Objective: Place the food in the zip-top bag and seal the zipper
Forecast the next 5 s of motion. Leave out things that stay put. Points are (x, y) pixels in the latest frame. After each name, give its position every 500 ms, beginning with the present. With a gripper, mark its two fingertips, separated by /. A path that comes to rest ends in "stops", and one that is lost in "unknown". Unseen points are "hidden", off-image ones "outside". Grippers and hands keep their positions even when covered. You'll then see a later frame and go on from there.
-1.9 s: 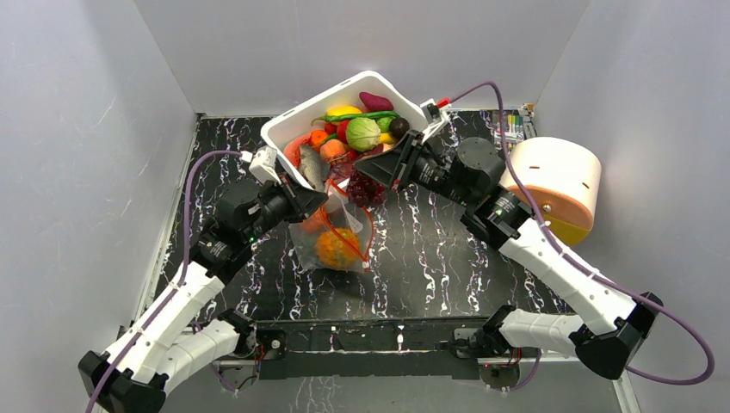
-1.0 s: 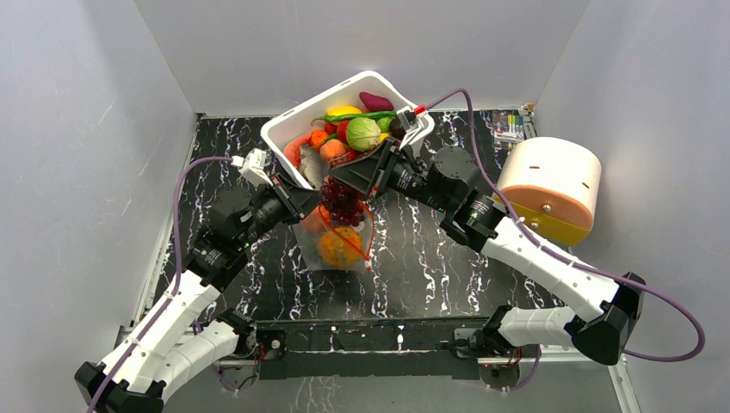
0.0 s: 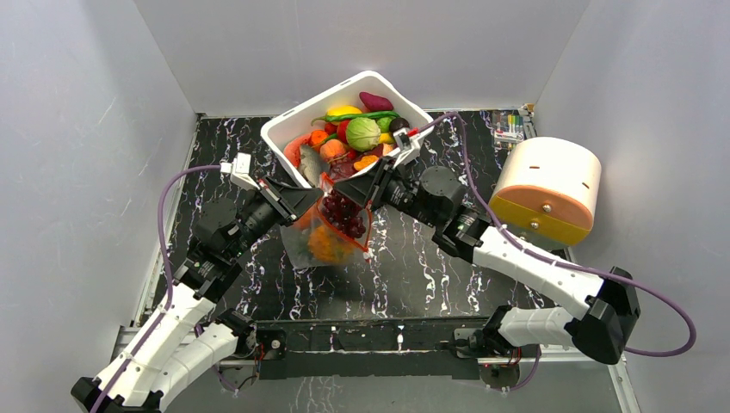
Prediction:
clear zip-top bag with orange zipper: (326, 227) (322, 228) (317, 229) (314, 230) (318, 234) (314, 233) (309, 233) (309, 232) (318, 234) stops
bunch of dark red grapes: (342, 213) (342, 220) (348, 227) (358, 231) (359, 234) (355, 232) (350, 229) (353, 233) stops
orange toy pineapple: (328, 244) (318, 241) (311, 240) (312, 242) (315, 244) (309, 243) (302, 241) (304, 241) (316, 244) stops
robot's right gripper: (335, 185)/(335, 185) (321, 200)/(323, 200) (330, 191)/(347, 186) (357, 197)/(379, 195) (368, 231)/(386, 242) (356, 224)/(369, 238) (358, 225)/(359, 226) (349, 220)/(349, 221) (362, 207)/(381, 215) (378, 223)/(388, 229) (376, 228)/(380, 230)

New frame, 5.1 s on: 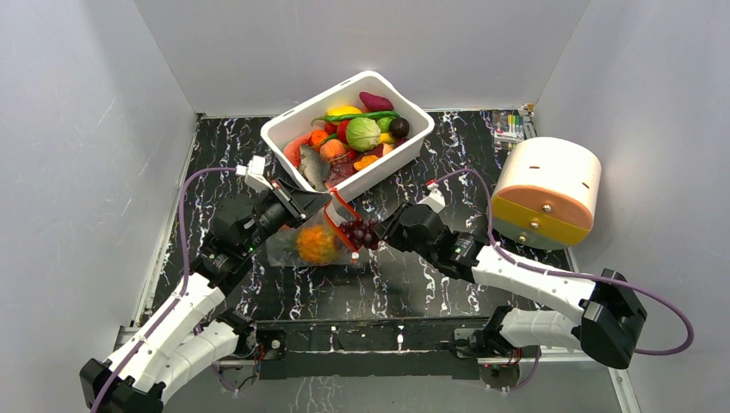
clear zip-top bag with orange zipper: (317, 234) (319, 234) (319, 233) (301, 234) (321, 227) (324, 231) (324, 234) (321, 233) (318, 233) (337, 226) (356, 219)
bunch of dark red grapes: (359, 234) (352, 232) (344, 227) (330, 225) (348, 220) (354, 222) (358, 225) (357, 221) (356, 217) (351, 210) (346, 202)
orange toy pineapple: (314, 244) (314, 245) (315, 245) (293, 244) (322, 239) (325, 246) (324, 249) (320, 245) (316, 241) (343, 238) (371, 235)
robot's right gripper: (376, 228)/(379, 230) (362, 225)/(363, 225) (329, 213)/(329, 213) (309, 217)/(310, 217) (327, 216)/(341, 212) (357, 224)/(372, 224) (376, 243)/(382, 245) (363, 241)/(369, 243) (362, 236)/(363, 236) (372, 211)/(372, 211) (387, 207)/(387, 207)

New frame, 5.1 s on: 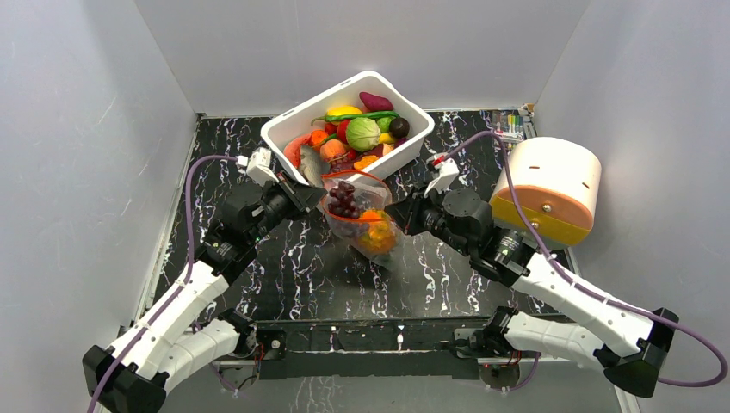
clear zip-top bag with orange zipper: (360, 218) (358, 223) (354, 225) (351, 226) (348, 227) (344, 230) (338, 233) stops
bunch of dark red grapes: (344, 201) (348, 209) (341, 214) (335, 218) (332, 222) (327, 227) (322, 230) stops
orange toy pineapple: (376, 234) (372, 239) (368, 240) (365, 241) (365, 242) (360, 244) (353, 246) stops
robot's left gripper: (324, 189)/(324, 189) (321, 190)/(321, 190) (320, 196)/(320, 196) (317, 202)/(317, 202) (321, 208)/(321, 208) (313, 211)/(313, 211) (300, 210)/(300, 210) stops
robot's right gripper: (387, 207)/(387, 207) (386, 219)/(386, 219) (375, 210)/(395, 206) (358, 162)/(388, 154) (361, 139)/(392, 132) (358, 138)/(381, 129) (385, 126)/(399, 120) (385, 126)/(408, 118) (385, 130)/(410, 123) (388, 130)/(405, 126) (384, 111)/(402, 107)

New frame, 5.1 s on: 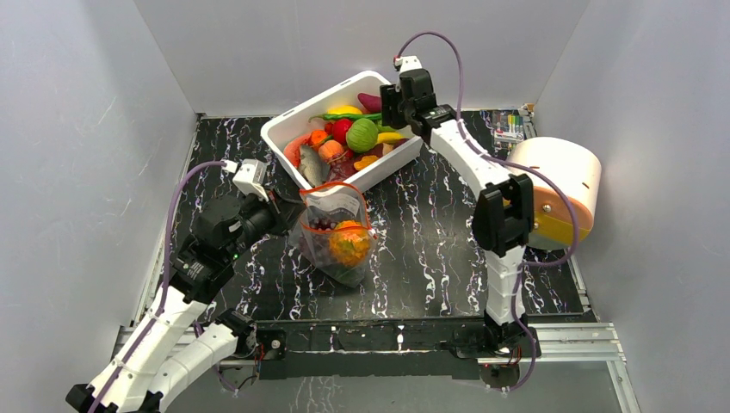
clear zip-top bag with orange zipper: (334, 232) (336, 232) (338, 232) (340, 232) (340, 233) (340, 233) (340, 233) (336, 234) (333, 237) (305, 239) (290, 236)
bunch of dark red grapes: (322, 230) (324, 230) (325, 229) (326, 230) (326, 231) (325, 233) (325, 233) (321, 233) (317, 234) (289, 232) (274, 226)
orange toy pineapple: (349, 246) (350, 246) (352, 246) (354, 247) (354, 248) (354, 248) (354, 248) (350, 249) (347, 250) (314, 255) (295, 255)
dark purple plum: hidden hidden hidden hidden (334, 214) (330, 217) (330, 218) (328, 218) (325, 220) (300, 222) (287, 219)
robot's left gripper: (304, 204)/(304, 204) (307, 201)/(307, 201) (309, 199)/(309, 199) (312, 199)/(312, 199) (312, 200)/(312, 200) (313, 201)/(313, 201) (313, 201)/(313, 201) (308, 207)/(308, 207) (301, 216)/(301, 216) (277, 206)/(277, 206) (260, 198)/(260, 198)
robot's right gripper: (386, 113)/(405, 110) (391, 133)/(410, 130) (369, 171)/(384, 167) (330, 208)/(344, 202) (328, 206)/(344, 200) (325, 203)/(345, 195) (330, 200)/(345, 194) (341, 154)/(359, 147) (336, 145)/(349, 140) (322, 150)/(333, 144) (318, 148)/(331, 142)

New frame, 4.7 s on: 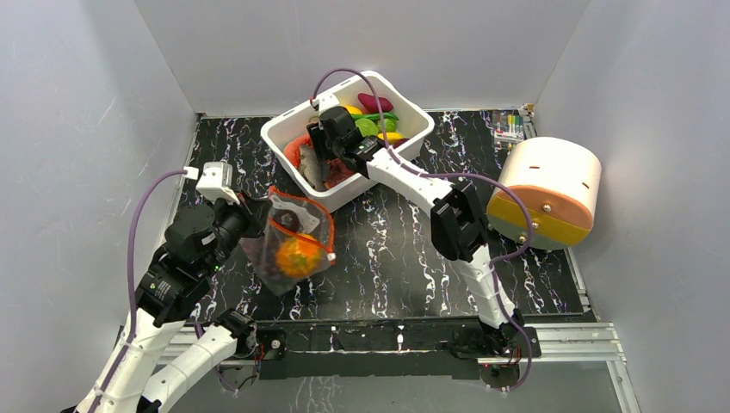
clear zip-top bag with orange zipper: (290, 240) (290, 233) (287, 235) (287, 235) (294, 238) (301, 241) (315, 241) stops
bunch of dark red grapes: (275, 232) (274, 221) (273, 224) (273, 225) (281, 227) (289, 230) (303, 230) stops
orange toy pineapple: (297, 258) (294, 252) (292, 256) (291, 258) (297, 260) (303, 263) (318, 262) stops
dark purple plum: (286, 222) (287, 217) (284, 220) (286, 221) (294, 224) (302, 227) (319, 226) stops
grey toy fish: (314, 168) (314, 168) (314, 168) (314, 168) (316, 163) (318, 159) (324, 153) (337, 149) (359, 158) (337, 200) (332, 225)
robot's left gripper: (269, 200)/(269, 200) (260, 197)/(260, 197) (260, 198)/(260, 198) (262, 198)/(262, 198) (265, 199)/(265, 199) (281, 202)/(281, 202) (298, 198)/(298, 198) (300, 197)/(300, 197) (300, 195)/(300, 195) (302, 195)/(302, 195) (307, 197)/(307, 197)
robot's right gripper: (319, 148)/(331, 142) (318, 152)/(333, 145) (308, 159)/(324, 151) (303, 161)/(317, 154) (307, 158)/(312, 156) (312, 150)/(317, 148) (321, 140)/(327, 138) (335, 129)/(342, 126) (360, 142)/(367, 140) (330, 182)/(336, 179) (328, 211)/(333, 206)

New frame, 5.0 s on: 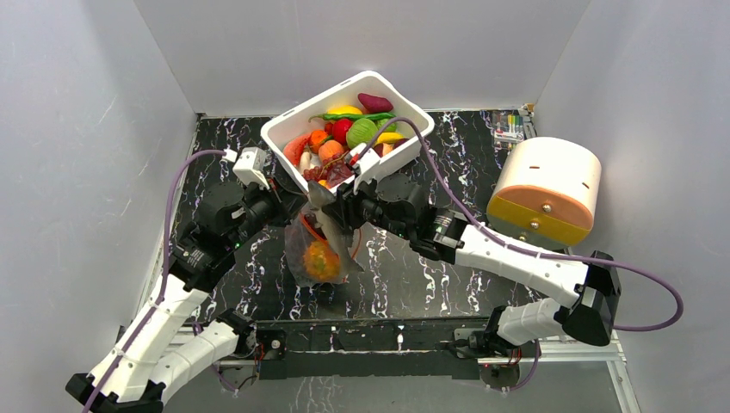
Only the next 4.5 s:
grey toy fish: (332, 225) (338, 242) (335, 245) (330, 242) (332, 236) (326, 228) stops
robot's right gripper: (325, 205)/(331, 201) (326, 228)/(330, 223) (316, 226)/(321, 222) (311, 220)/(326, 215) (327, 220)/(345, 214) (330, 234)/(339, 231) (326, 232)/(334, 229) (319, 227)/(323, 226) stops

